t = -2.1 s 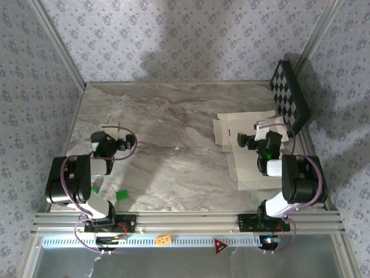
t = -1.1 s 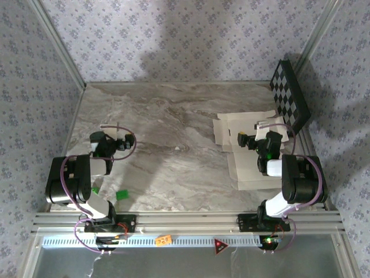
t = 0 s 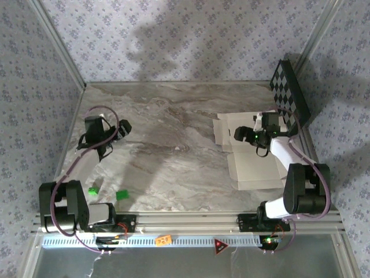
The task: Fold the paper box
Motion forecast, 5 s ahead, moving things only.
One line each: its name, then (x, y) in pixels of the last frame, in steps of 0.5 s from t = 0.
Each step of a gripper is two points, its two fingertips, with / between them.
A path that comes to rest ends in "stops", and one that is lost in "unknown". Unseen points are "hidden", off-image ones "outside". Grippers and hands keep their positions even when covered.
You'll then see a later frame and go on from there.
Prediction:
flat cardboard box blank: (254, 149) (244, 149) (233, 150) (201, 151) (190, 152) (187, 152) (186, 152) (184, 152) stops
robot's left gripper: (112, 135)/(127, 125) (140, 146)/(152, 136) (143, 144)/(157, 136) (144, 145)/(159, 138) (147, 144)/(161, 137) (167, 140)/(181, 135) (169, 144)/(182, 139) (159, 150)/(172, 144) (153, 147)/(167, 141) (147, 153)/(161, 147) (147, 158)/(160, 151)
robot's right gripper: (237, 135)/(252, 139) (231, 147)/(245, 152) (216, 150)/(229, 154) (179, 154)/(193, 154) (169, 149)/(183, 150) (199, 146)/(212, 150) (200, 147)/(212, 152) (193, 147)/(205, 150) (195, 145)/(208, 148) (178, 146)/(189, 147) (175, 148)/(185, 150)

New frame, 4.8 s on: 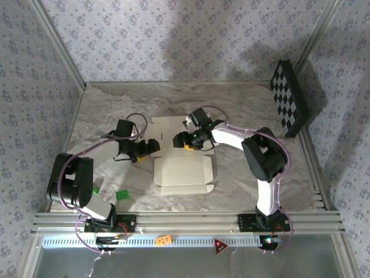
flat cardboard box blank: (182, 153) (182, 153) (182, 153) (182, 153) (181, 153) (179, 153) (179, 153) (179, 154) (183, 157) (186, 160) (186, 160)
robot's left gripper: (145, 157)/(159, 150) (148, 157)/(160, 151) (150, 155)/(160, 149) (152, 153)/(159, 148) (157, 153)/(161, 150) (159, 152)/(165, 148) (162, 154)/(166, 151) (162, 155)/(166, 153) (166, 162)/(170, 161) (160, 150)/(167, 147) (153, 131)/(164, 126)
robot's right gripper: (174, 146)/(185, 148) (175, 149)/(185, 150) (175, 148)/(185, 150) (174, 148)/(184, 150) (174, 148)/(183, 150) (174, 149)/(182, 150) (175, 150)/(182, 151) (176, 150)/(183, 151) (182, 157)/(189, 157) (184, 153)/(192, 153) (181, 125)/(187, 127)

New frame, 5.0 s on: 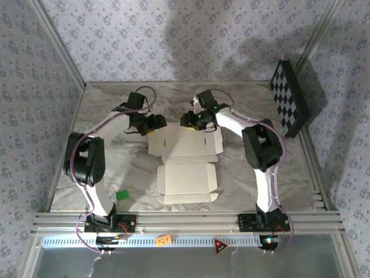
robot's left gripper: (153, 131)/(164, 126) (154, 124)/(165, 118) (152, 125)/(164, 120) (155, 124)/(163, 121) (159, 124)/(167, 121) (167, 125)/(174, 121) (170, 128)/(175, 125) (170, 128)/(174, 126) (163, 111)/(170, 109) (145, 132)/(154, 129) (150, 135)/(156, 133)
robot's right gripper: (181, 125)/(187, 127) (179, 125)/(184, 127) (179, 125)/(183, 127) (178, 124)/(183, 127) (178, 124)/(183, 127) (178, 124)/(183, 127) (179, 125)/(183, 127) (180, 125)/(184, 127) (186, 121)/(190, 122) (195, 133)/(200, 135) (195, 139)/(201, 140)

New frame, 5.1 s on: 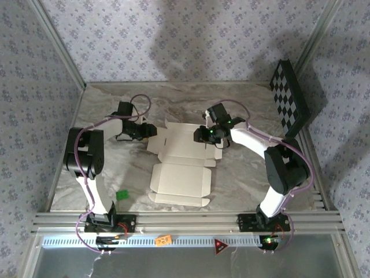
flat cardboard box blank: (183, 161) (183, 159) (186, 148) (190, 142) (194, 152) (196, 164) (195, 170) (192, 163) (184, 148) (185, 142) (194, 147)
robot's left gripper: (151, 136)/(157, 134) (153, 137)/(155, 137) (158, 121)/(158, 121) (160, 111)/(160, 111) (162, 124)/(162, 124) (160, 132)/(160, 132) (163, 141)/(163, 142) (162, 138)/(162, 144) (146, 113)/(156, 124) (152, 127)/(162, 128) (160, 148)/(166, 146)
robot's right gripper: (195, 139)/(201, 140) (197, 137)/(203, 138) (214, 122)/(221, 121) (221, 116)/(229, 108) (221, 124)/(230, 111) (214, 147)/(216, 137) (210, 151)/(211, 146) (210, 152)/(210, 151) (206, 131)/(206, 131) (209, 129)/(209, 129) (220, 132)/(221, 132)

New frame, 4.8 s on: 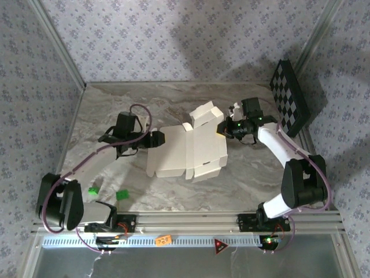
flat cardboard box blank: (191, 145) (198, 150) (198, 153) (193, 156) stops
robot's left gripper: (156, 140)/(165, 138) (167, 154)/(172, 152) (171, 160)/(173, 159) (172, 160)/(174, 160) (169, 154)/(174, 153) (170, 121)/(178, 122) (176, 120)/(183, 123) (183, 113)/(189, 117) (185, 119)/(188, 121) (186, 122)/(187, 123) (185, 126)/(185, 126)
robot's right gripper: (216, 132)/(217, 132) (222, 133)/(223, 133) (214, 135)/(214, 135) (204, 135)/(204, 135) (202, 135)/(203, 135) (204, 135)/(205, 135) stops

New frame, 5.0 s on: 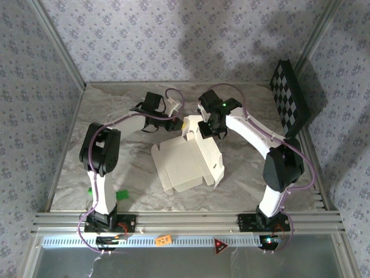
flat cardboard box blank: (192, 156) (191, 157) (189, 158) (187, 158) (182, 158) (180, 158) (180, 159) (181, 162) (183, 164) (185, 167) (186, 169)
robot's left gripper: (185, 126)/(185, 126) (184, 131)/(184, 131) (182, 138)/(183, 138) (183, 138)/(183, 138) (183, 138)/(183, 138) (182, 138)/(183, 138) (180, 138)/(180, 139) (176, 141)/(176, 141) (171, 145)/(171, 145) (163, 147)/(168, 148) (162, 124)/(170, 127)
robot's right gripper: (206, 135)/(206, 135) (206, 135)/(206, 135) (202, 137)/(203, 136) (202, 139)/(206, 138) (200, 126)/(208, 124) (192, 114)/(199, 113) (192, 139)/(201, 137) (194, 144)/(197, 143) (197, 140)/(198, 140) stops

